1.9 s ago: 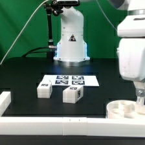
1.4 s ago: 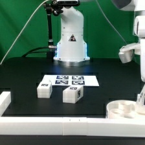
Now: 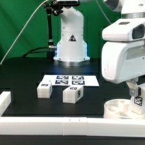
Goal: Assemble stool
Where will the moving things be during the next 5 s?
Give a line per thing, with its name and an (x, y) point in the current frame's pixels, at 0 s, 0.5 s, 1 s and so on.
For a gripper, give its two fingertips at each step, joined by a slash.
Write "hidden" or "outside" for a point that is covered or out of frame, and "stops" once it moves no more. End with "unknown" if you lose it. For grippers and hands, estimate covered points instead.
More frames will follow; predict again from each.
gripper: (138, 95)/outside (137, 94)/outside (136, 94)/outside (136, 93)/outside (136, 92)/outside (142, 91)/outside outside/(144, 96) outside (142, 81)/outside (135, 80)/outside (130, 82)/outside

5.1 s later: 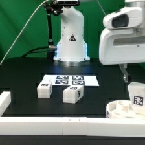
white stool leg with tags: (139, 99) (139, 99) (139, 99) (139, 99) (139, 99) (138, 99) (138, 99) (141, 99) (143, 100) stops
gripper: (131, 81)/outside (132, 83)/outside (135, 88)/outside (136, 92)/outside (137, 97)/outside (139, 95)/outside (134, 95)/outside (136, 94)/outside (136, 93)/outside (137, 93)/outside (140, 92)/outside

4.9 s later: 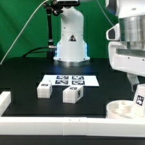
gripper: (139, 92)/outside (141, 92)/outside outside outside/(144, 96) outside/(142, 89) (132, 80)/(132, 84) (114, 81)/(121, 86) (85, 83)/(96, 86) (79, 86)/(101, 90) (75, 89)/(102, 89) (50, 96)/(74, 96)

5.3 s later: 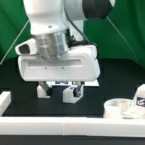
white stool leg with tags: (73, 94) (73, 94) (73, 94) (73, 94) (74, 94) (76, 94) (82, 88) (89, 80) (93, 78) (95, 78) (97, 78)
gripper: (51, 96)/(74, 96) (52, 92)/(73, 93) (55, 92)/(76, 93) (57, 93)/(77, 94) (63, 97)/(84, 99) (66, 98)/(83, 99) (68, 98)/(78, 99) (81, 84)/(94, 84) (83, 88)/(95, 88) (86, 78)/(100, 77) (90, 76)/(105, 75)

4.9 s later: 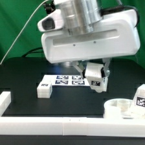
white stool leg with tags: (96, 77) (102, 82) (105, 84) (111, 83) (113, 85) (114, 87) (114, 89) (113, 92) (112, 94) (111, 94) (110, 95)
gripper: (89, 77)/(103, 76) (91, 78)/(106, 77) (96, 79)/(112, 77) (102, 77)/(118, 75) (105, 78)/(121, 76) (108, 80)/(123, 78) (107, 82)/(122, 81) (106, 85)/(121, 84) (105, 88)/(120, 86) (104, 88)/(119, 87) (97, 89)/(125, 86)

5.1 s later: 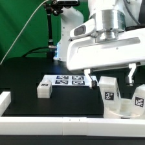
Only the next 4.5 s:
gripper: (96, 88)/(126, 85) (94, 77)/(124, 73) (93, 79)/(123, 75) (94, 82)/(123, 78) (93, 82)/(122, 78) (91, 83)/(119, 78) (93, 84)/(116, 78) (103, 86)/(116, 79) (108, 89)/(118, 81) (110, 87)/(116, 83)

